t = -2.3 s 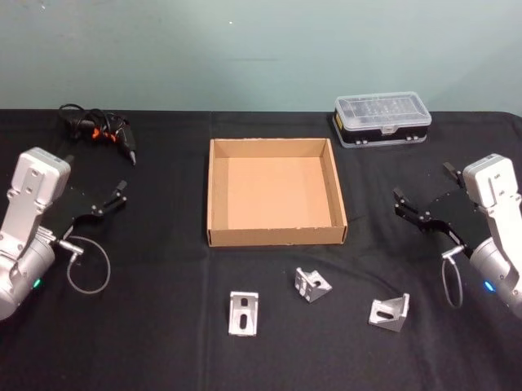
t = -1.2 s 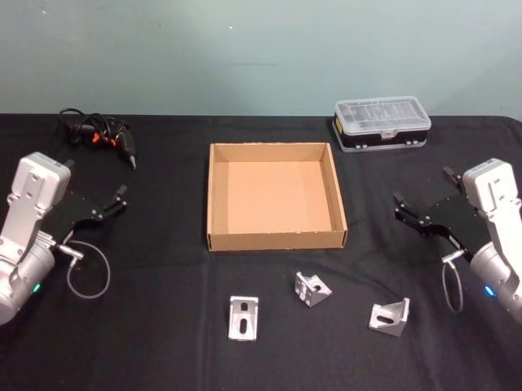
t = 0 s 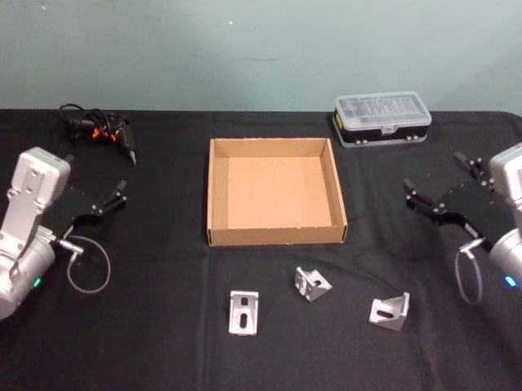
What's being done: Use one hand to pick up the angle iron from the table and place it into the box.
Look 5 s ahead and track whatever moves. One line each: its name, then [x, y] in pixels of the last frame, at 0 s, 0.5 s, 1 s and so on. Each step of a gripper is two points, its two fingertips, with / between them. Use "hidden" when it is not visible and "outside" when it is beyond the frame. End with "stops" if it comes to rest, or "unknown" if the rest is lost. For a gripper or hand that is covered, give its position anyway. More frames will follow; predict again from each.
silver angle bracket: [389, 314] [389, 314] [389, 314] [389, 314] [389, 314] [389, 314] [389, 314] [389, 314] [389, 314] [391, 310] [383, 265]
robot's right gripper: [409, 186]/[456, 160] [422, 201]/[463, 166] [434, 291]/[453, 241] [431, 337]/[444, 285] [418, 341]/[429, 289] [402, 340]/[414, 289] [394, 339]/[405, 289] [390, 337]/[401, 288] [392, 327]/[400, 293] [396, 319]/[402, 296] [391, 277]/[401, 255]

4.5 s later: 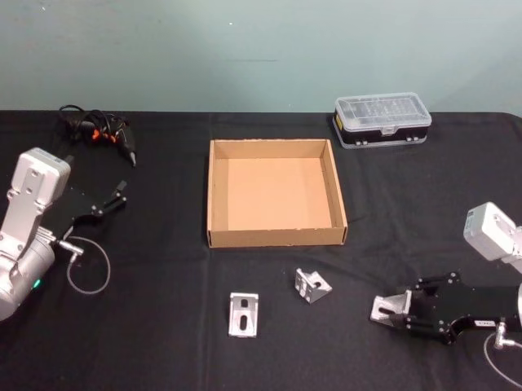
silver angle bracket: [391, 310] [383, 265] [354, 222] [320, 193] [309, 190] [309, 196] [309, 203] [309, 209] stops
robot's right gripper: [396, 319]/[402, 296] [391, 277]/[401, 255] [355, 225]/[368, 204] [317, 194]/[331, 177] [306, 197]/[320, 180] [306, 203]/[320, 188] [306, 207]/[320, 191] [305, 209]/[326, 185] [308, 188]/[341, 157] [319, 196]/[354, 161] [314, 260]/[348, 219]

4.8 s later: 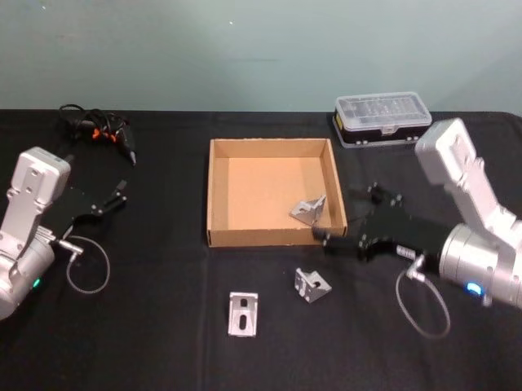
silver angle bracket: [312, 287] [312, 287] [312, 287] [311, 288] [311, 288] [311, 287] [311, 277] [310, 256] [295, 203] [268, 188] [264, 196]
robot's right gripper: [318, 233]/[352, 193] [306, 286]/[339, 247] [294, 302]/[327, 266] [287, 305]/[321, 269] [289, 302]/[317, 271] [298, 293]/[310, 279] [306, 292]/[309, 288] [311, 263]/[314, 259] [295, 204]/[298, 200] [264, 187]/[267, 184] [259, 196]/[262, 193]

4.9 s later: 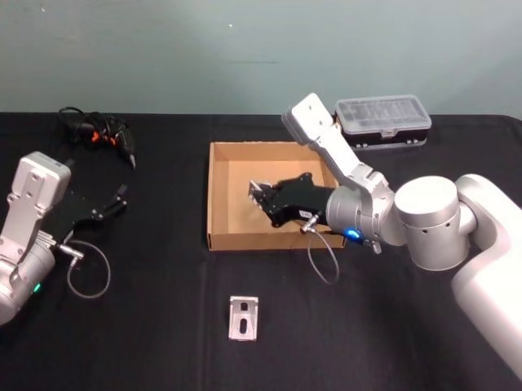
silver angle bracket: [263, 195] [267, 201] [270, 207] [273, 213] stops
robot's right gripper: [258, 193]/[262, 189] [261, 205]/[264, 202] [261, 206]/[274, 194] [264, 195]/[293, 168] [270, 208]/[302, 168] [269, 274]/[288, 221] [264, 326]/[276, 270] [250, 336]/[260, 281] [247, 326]/[259, 275] [242, 319]/[255, 269] [241, 315]/[253, 272]

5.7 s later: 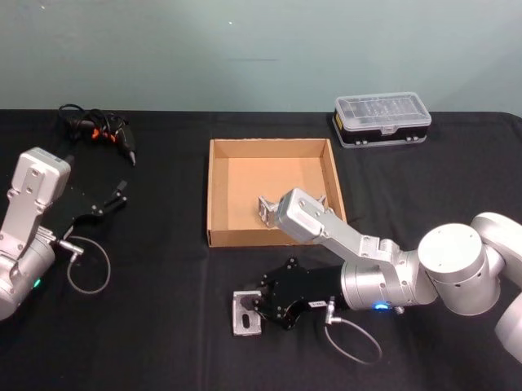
silver angle bracket: [247, 313] [258, 279] [268, 245] [279, 212] [309, 178] [302, 180] [295, 181] [290, 182] [292, 188] stops
robot's right gripper: [246, 305]/[249, 293] [250, 301]/[251, 294] [249, 267]/[252, 261] [284, 201]/[288, 195] [315, 170]/[319, 165] [307, 166]/[311, 162] [296, 172]/[300, 167] [292, 176]/[296, 171] [293, 179]/[300, 171] [288, 175]/[310, 152] [296, 167]/[331, 133]

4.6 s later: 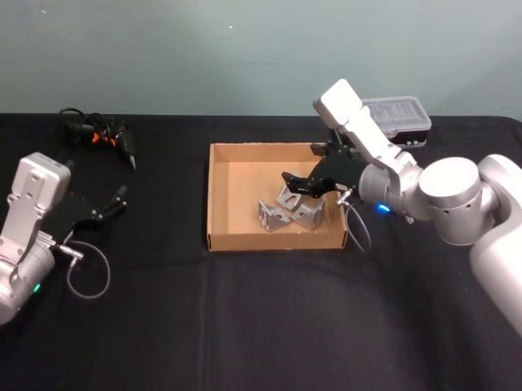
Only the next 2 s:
robot's right gripper: [288, 174]/[312, 148] [301, 166]/[337, 131] [330, 172]/[371, 137] [340, 181]/[383, 146] [340, 180]/[382, 146]

